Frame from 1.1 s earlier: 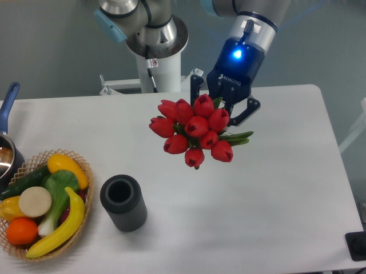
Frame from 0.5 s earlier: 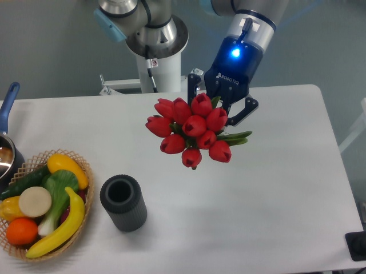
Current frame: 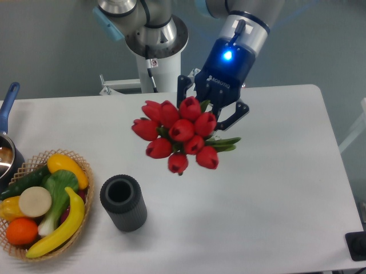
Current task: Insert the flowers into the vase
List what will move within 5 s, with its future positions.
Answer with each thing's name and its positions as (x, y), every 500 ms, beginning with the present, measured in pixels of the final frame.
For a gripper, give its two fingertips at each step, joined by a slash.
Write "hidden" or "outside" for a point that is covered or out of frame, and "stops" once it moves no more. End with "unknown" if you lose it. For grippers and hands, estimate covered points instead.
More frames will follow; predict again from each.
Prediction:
red tulip bouquet: (181, 135) (129, 136) (95, 133) (75, 134) (67, 139) (68, 145) (85, 158) (99, 169) (104, 175) (107, 178) (108, 179)
gripper: (198, 147)/(180, 138) (142, 163)/(126, 150) (112, 150)/(99, 134) (90, 163)/(80, 146) (81, 169)/(73, 153) (82, 171)/(73, 154) (98, 180)/(89, 163) (109, 188)/(100, 171) (113, 195)/(104, 178) (116, 195)/(107, 179) (118, 197)/(108, 179)

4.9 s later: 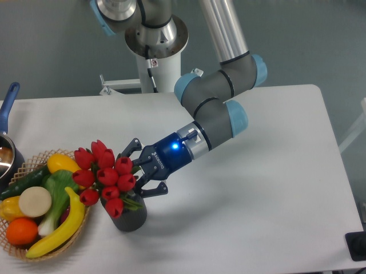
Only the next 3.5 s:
red tulip bouquet: (108, 179) (110, 179) (112, 180) (115, 179) (114, 177) (106, 171) stops
gripper: (117, 197)/(108, 180) (123, 201)/(108, 174) (127, 203)/(109, 170) (131, 201)/(112, 168) (141, 198)/(120, 169) (148, 194)/(126, 167) (233, 182)/(203, 164) (302, 132)/(270, 119)

